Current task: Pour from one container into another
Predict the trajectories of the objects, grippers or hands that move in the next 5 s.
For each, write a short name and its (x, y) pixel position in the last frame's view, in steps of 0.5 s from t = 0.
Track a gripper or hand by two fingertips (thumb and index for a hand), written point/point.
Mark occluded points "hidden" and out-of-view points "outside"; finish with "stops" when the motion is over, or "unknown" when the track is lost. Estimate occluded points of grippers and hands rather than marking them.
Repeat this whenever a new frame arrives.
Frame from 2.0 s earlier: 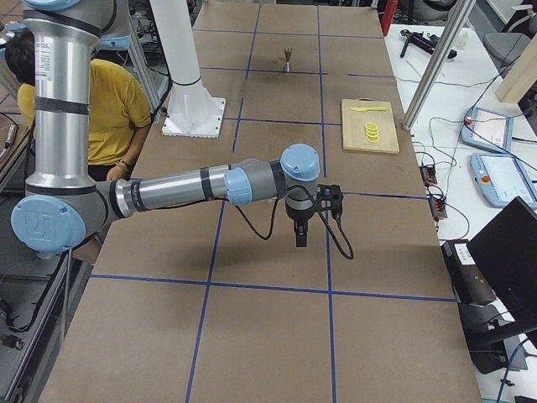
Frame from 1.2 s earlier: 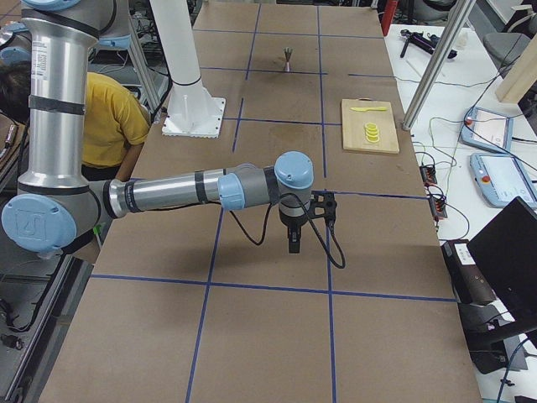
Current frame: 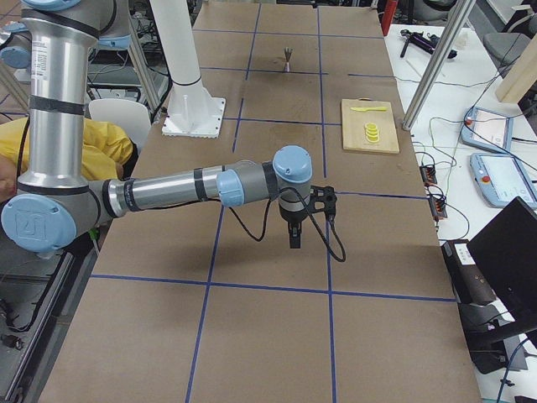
green-handled metal rod tool: (95, 243) (62, 260) hidden hidden hidden hidden hidden hidden hidden hidden hidden
robot's left gripper: (321, 7)/(314, 13) (321, 18)/(316, 23) (313, 31)/(309, 37) (304, 37)/(303, 45) (298, 38)/(297, 46) (286, 43)/(285, 51) (280, 49)/(278, 57) (281, 51)/(279, 59) (282, 56)/(280, 64) (286, 54)/(286, 63) (290, 57)/(290, 66)

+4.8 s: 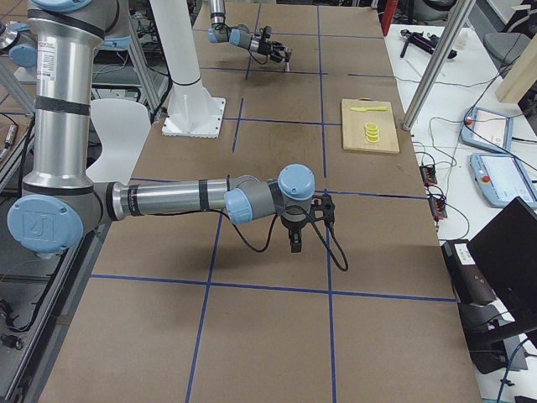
metal jigger: (288, 60) (288, 60) (288, 60) (288, 60) (291, 59) (293, 58) (294, 64) (294, 73) stops
robot's left gripper: (289, 55)/(288, 64) (291, 58)/(291, 67) (292, 61)/(291, 68) (292, 66)/(292, 69) (296, 61)/(295, 63) (299, 63)/(298, 65) (298, 80)/(297, 82) (299, 84)/(297, 87) stops
robot's right gripper: (292, 220)/(295, 247) (292, 219)/(294, 246) (292, 219)/(294, 246) (292, 218)/(294, 245) (293, 213)/(296, 239) (291, 186)/(298, 211) (287, 156)/(295, 176) (280, 147)/(282, 166) (264, 152)/(262, 170) (257, 162)/(256, 180) (263, 173)/(261, 191)

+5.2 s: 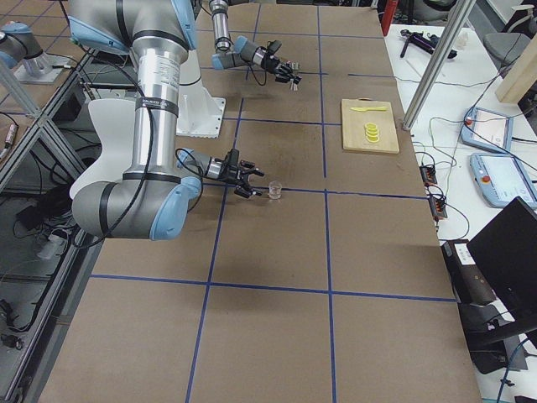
metal jigger: (294, 76) (294, 77) (294, 77) (294, 77) (294, 77) (293, 78) (292, 78) (290, 81) (289, 86) (290, 94) (290, 99)
small clear glass cup: (275, 191) (275, 191) (275, 191) (275, 191) (275, 191) (277, 178) (279, 159) (282, 137) (284, 111) (285, 96) (288, 88)
robot's left gripper: (300, 84)/(298, 87) (300, 84)/(298, 87) (300, 85)/(298, 87) (299, 85)/(298, 88) (299, 85)/(298, 88) (299, 85)/(298, 88) (299, 86)/(297, 88) (296, 89)/(294, 92) (295, 94)/(293, 96) (297, 103)/(295, 106) (297, 110)/(295, 113)
robot's right gripper: (265, 177)/(263, 194) (274, 182)/(271, 199) (279, 183)/(276, 200) (279, 184)/(276, 201) (279, 185)/(277, 201) (280, 190)/(279, 199) (282, 169)/(283, 177) (286, 134)/(287, 141) (287, 108)/(289, 116) (288, 93)/(291, 98) (291, 88)/(294, 92)

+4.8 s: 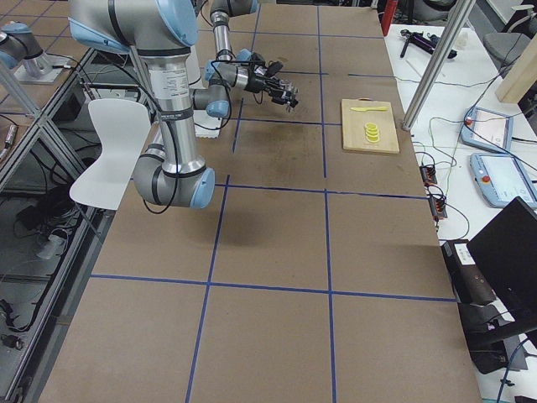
small clear glass cup: (286, 89) (290, 88) (294, 87) (295, 88) (296, 89) (297, 89) stops
robot's right gripper: (288, 90)/(292, 95) (294, 88)/(298, 91) (296, 90)/(299, 92) (295, 92)/(299, 92) (296, 95)/(301, 93) (297, 95)/(302, 92) (298, 95)/(303, 92) (299, 95)/(304, 91) (299, 94)/(304, 89) stops

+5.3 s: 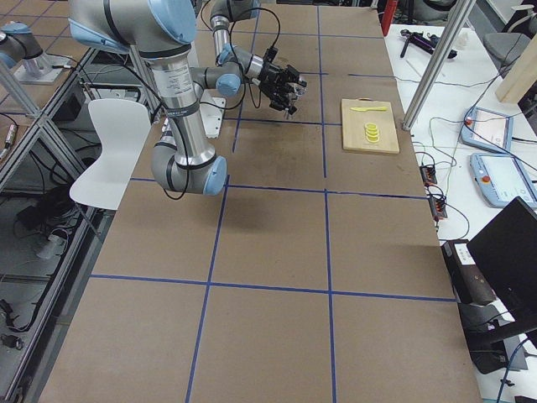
metal jigger: (289, 106) (290, 103) (292, 101) (293, 90) (294, 66) (293, 47) (292, 42) (292, 46) (292, 50) (291, 53) (291, 55)
small clear glass cup: (300, 86) (300, 84) (300, 82) (300, 87) (302, 102) (304, 108) (305, 109) (305, 111) stops
robot's left gripper: (296, 115)/(293, 117) (296, 115)/(293, 117) (297, 114)/(294, 116) (301, 97)/(299, 99) (301, 76)/(299, 78) (296, 52)/(294, 53) (297, 47)/(297, 49) (299, 53)/(298, 55) (297, 57)/(296, 59) (295, 60)/(294, 62) (295, 62)/(294, 64)
robot's right gripper: (301, 93)/(307, 86) (302, 93)/(308, 86) (302, 89)/(307, 85) (301, 91)/(304, 95) (304, 107)/(306, 113) (307, 111)/(309, 117) (307, 111)/(309, 118) (306, 113)/(308, 119) stops

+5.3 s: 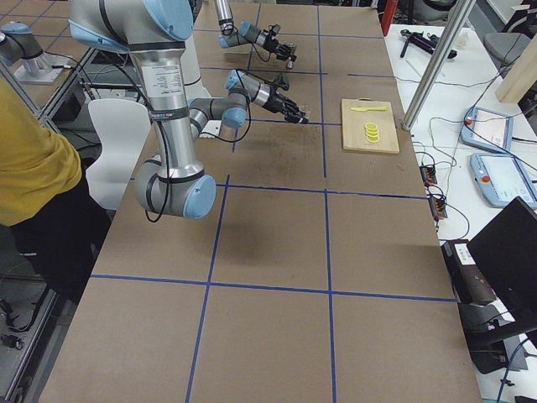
small clear glass cup: (305, 114) (305, 113) (305, 113) (305, 113) (305, 112) (304, 114) (303, 117) (299, 144) (295, 168) (291, 177) (286, 185)
green-handled metal rod tool: hidden hidden (89, 249) (88, 240) (86, 250) (81, 258) (77, 264) (75, 267) (75, 263) (79, 237) (84, 212)
hand (bare wrist) on the left: outside outside (92, 225)/(86, 228) (90, 209)/(84, 213) (87, 222)/(82, 227) (85, 230)/(78, 236) (82, 232)/(73, 239) (80, 235)/(71, 243) (79, 233)/(70, 242) (80, 212)/(72, 223) (80, 191)/(74, 204)
hand (wristwatch) on the right: outside outside (94, 238)/(96, 246) (88, 209)/(93, 219) (83, 214)/(89, 226) (84, 221)/(88, 233) (89, 225)/(88, 236) outside outside outside outside
robot's left gripper: (295, 63)/(294, 65) (295, 63)/(294, 65) (295, 64)/(294, 66) (294, 64)/(292, 67) (291, 63)/(286, 71) (282, 61)/(275, 68) (278, 46)/(270, 53) (289, 24)/(280, 33) (297, 11)/(288, 19) stops
robot's right gripper: (306, 116)/(308, 123) (306, 116)/(308, 122) (306, 114)/(308, 120) (306, 114)/(308, 121) (306, 114)/(308, 120) (306, 114)/(308, 120) (305, 119)/(307, 125) (302, 144)/(303, 150) (298, 172)/(299, 181) (293, 189)/(293, 199) (287, 187)/(288, 199)

